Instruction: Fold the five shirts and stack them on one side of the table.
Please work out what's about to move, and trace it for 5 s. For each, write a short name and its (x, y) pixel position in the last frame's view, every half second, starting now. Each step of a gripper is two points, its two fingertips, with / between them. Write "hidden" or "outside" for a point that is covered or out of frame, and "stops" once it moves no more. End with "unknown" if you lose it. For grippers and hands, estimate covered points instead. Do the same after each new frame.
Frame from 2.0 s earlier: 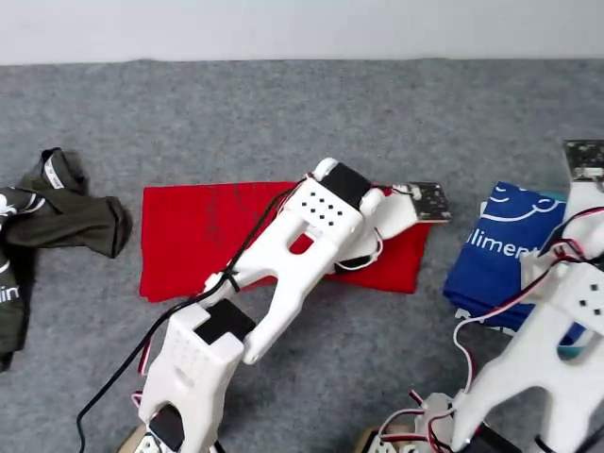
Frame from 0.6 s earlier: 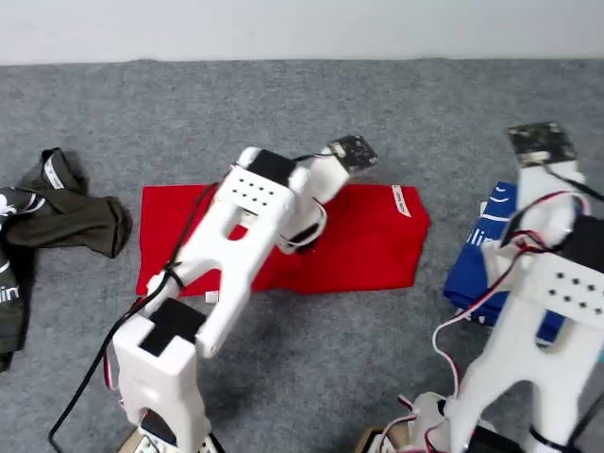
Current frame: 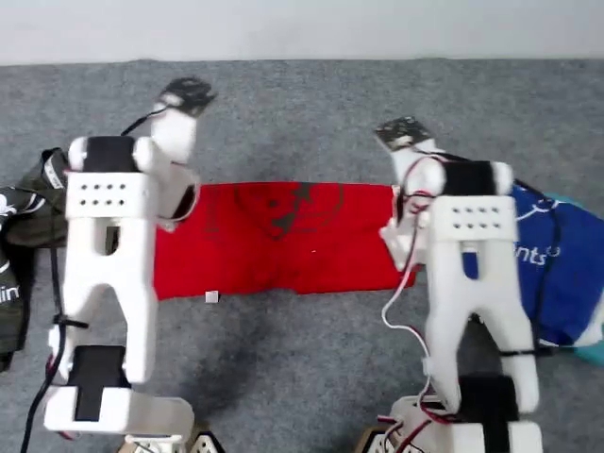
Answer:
red shirt: (282, 238) (284, 239) (281, 240) (280, 240) (279, 240) (279, 240) (280, 239) (281, 238) (285, 236) (307, 235) (335, 236)
left gripper: (181, 236)/(173, 233) (181, 269)/(173, 265) (168, 276)/(160, 272) (143, 260)/(135, 257) (145, 254)/(125, 253) (154, 251)/(119, 253) (158, 246)/(126, 248) (158, 240)/(140, 241) (167, 229)/(160, 229) (240, 216)/(232, 214) (339, 229)/(332, 226)
right gripper: (408, 272)/(416, 269) (384, 275)/(392, 271) (382, 276)/(389, 273) (371, 252)/(379, 247) (367, 236)/(376, 231) (366, 224)/(375, 220) (369, 218)/(377, 214) (372, 216)/(381, 213) (397, 213)/(406, 210) (483, 214)/(492, 212) (511, 234)/(519, 233)

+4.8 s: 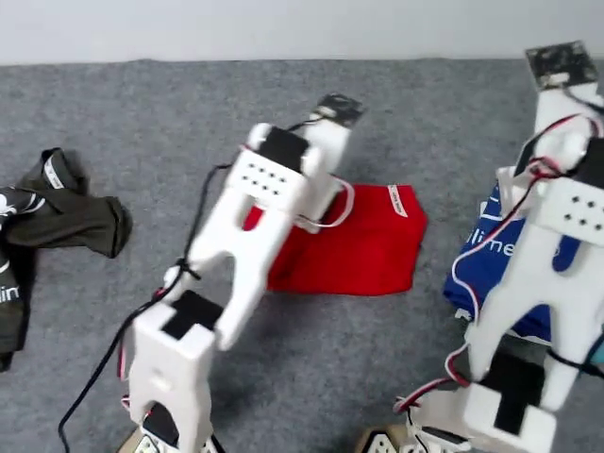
red shirt: (327, 234) (347, 238) stops
left gripper: (310, 225)/(302, 222) (383, 236)/(377, 231) (385, 231)/(360, 216) (339, 207)/(310, 196) (212, 193)/(182, 190) (99, 217)/(71, 223) (89, 219)/(62, 226) stops
right gripper: (514, 225)/(523, 224) (506, 247)/(514, 246) (504, 249)/(512, 248) (482, 254)/(491, 253) (391, 262)/(400, 259) (304, 271)/(312, 265) (320, 266)/(328, 260) (381, 224)/(393, 217) (391, 214)/(417, 199) (382, 221)/(407, 211) (374, 228)/(397, 224)

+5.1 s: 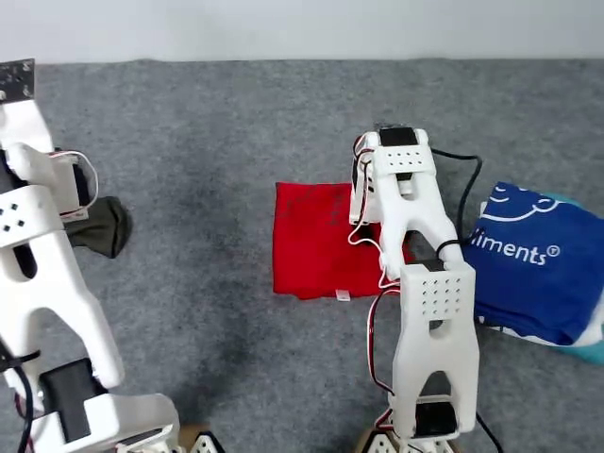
red shirt: (344, 239) (348, 228) (358, 203) (360, 202) (360, 202) (360, 202) (360, 202) (379, 201) (432, 207) (503, 226) (522, 245)
left gripper: (89, 219)/(62, 226) (89, 219)/(62, 226) (89, 219)/(62, 226) (90, 220)/(63, 226) (90, 220)/(63, 226) (90, 221)/(63, 226) (90, 221)/(63, 226) (94, 220)/(68, 224) (98, 220)/(72, 223) (99, 220)/(73, 223) (111, 218)/(85, 220)
right gripper: (372, 229)/(394, 226) (380, 218)/(388, 216) (391, 193)/(396, 187) (385, 179)/(412, 171) (370, 179)/(399, 184) (361, 193)/(383, 201) (371, 207)/(380, 210) (394, 203)/(403, 205) (434, 198)/(442, 199) (512, 218)/(521, 219) (565, 239)/(573, 242)

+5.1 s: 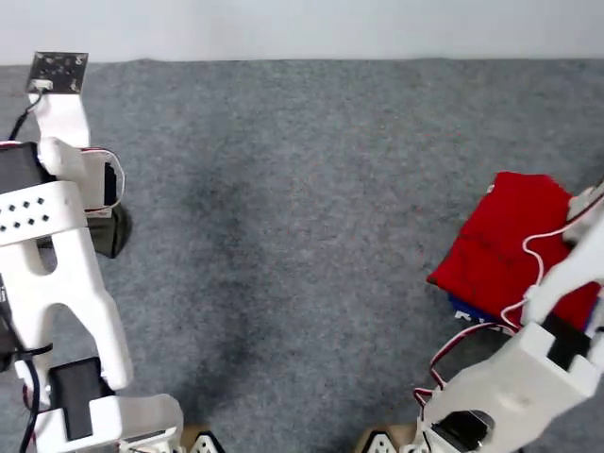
dark green shirt: (28, 241) (28, 241) (28, 241) (28, 241) (28, 241) (28, 241) (29, 240) (31, 239) (103, 240) (161, 247) (168, 251)
left gripper: (114, 218)/(88, 220) (114, 218)/(88, 220) (114, 218)/(88, 220) (99, 226)/(72, 228) (66, 242)/(40, 242) (78, 251)/(52, 242) (115, 239)/(93, 225) (121, 203)/(109, 197) (222, 201)/(215, 197) (283, 221)/(264, 211) (211, 245)/(186, 237)
right gripper: (574, 243)/(581, 246) (567, 233)/(580, 242) (565, 222)/(583, 236) (555, 229)/(574, 240) (512, 273)/(529, 277) (494, 302)/(508, 305) (495, 303)/(508, 305) (497, 304)/(509, 306) (498, 305)/(511, 307) (499, 305)/(512, 307) (457, 289)/(471, 288)

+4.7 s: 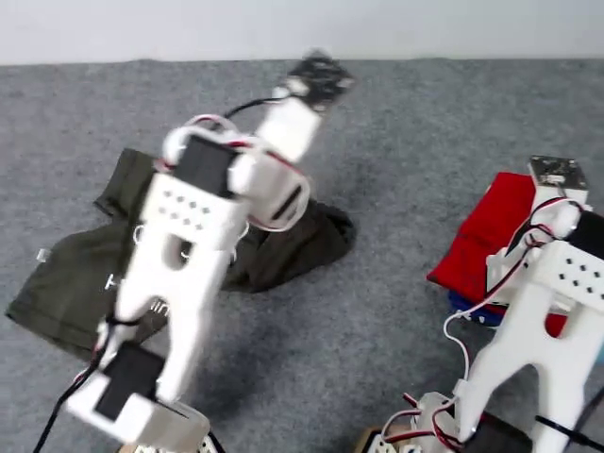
dark green shirt: (168, 251) (168, 251) (168, 251) (168, 251) (168, 251) (168, 251) (168, 250) (171, 244) (175, 240) (175, 233) (175, 234)
left gripper: (278, 229)/(253, 215) (166, 255)/(141, 251) (53, 281)/(28, 287) (50, 283)/(26, 290) (50, 283)/(26, 290) (51, 288)/(28, 293) (56, 298)/(37, 301) (86, 292)/(69, 294) (119, 295)/(108, 292) (84, 254)/(75, 253) (89, 268)/(79, 267)
right gripper: (499, 305)/(512, 307) (429, 279)/(444, 276) (359, 253)/(376, 245) (301, 226)/(327, 215) (291, 231)/(315, 218) (292, 237)/(304, 231) (301, 223)/(308, 217) (336, 190)/(346, 183) (361, 187)/(380, 174) (355, 193)/(375, 180) (323, 216)/(344, 201)

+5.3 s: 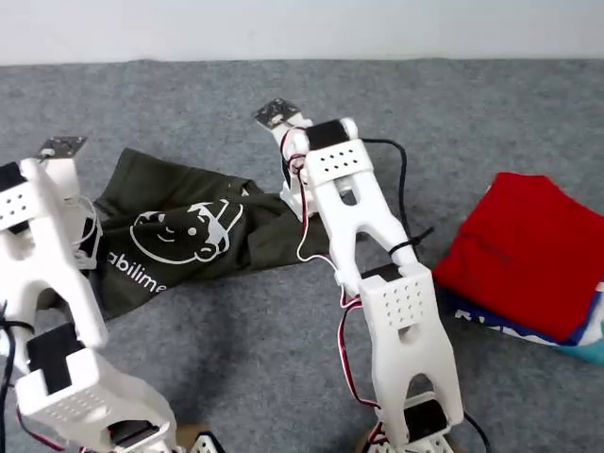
dark green shirt: (175, 234) (175, 234) (175, 234) (175, 234) (175, 234) (176, 234) (177, 231) (185, 226) (188, 225) (187, 217) (187, 209)
left gripper: (93, 276)/(83, 275) (98, 280)/(87, 278) (101, 283)/(91, 281) (101, 283)/(91, 281) (101, 283)/(91, 281) (101, 283)/(91, 281) (102, 283)/(92, 281) (112, 280)/(102, 277) (165, 324)/(156, 319) (142, 286)/(133, 282) (107, 235)/(98, 231)
right gripper: (311, 227)/(330, 212) (312, 221)/(328, 207) (313, 215)/(327, 203) (315, 214)/(327, 204) (318, 213)/(327, 206) (323, 214)/(332, 206) (329, 202)/(337, 195) (372, 172)/(379, 165) (395, 158)/(403, 152) stops

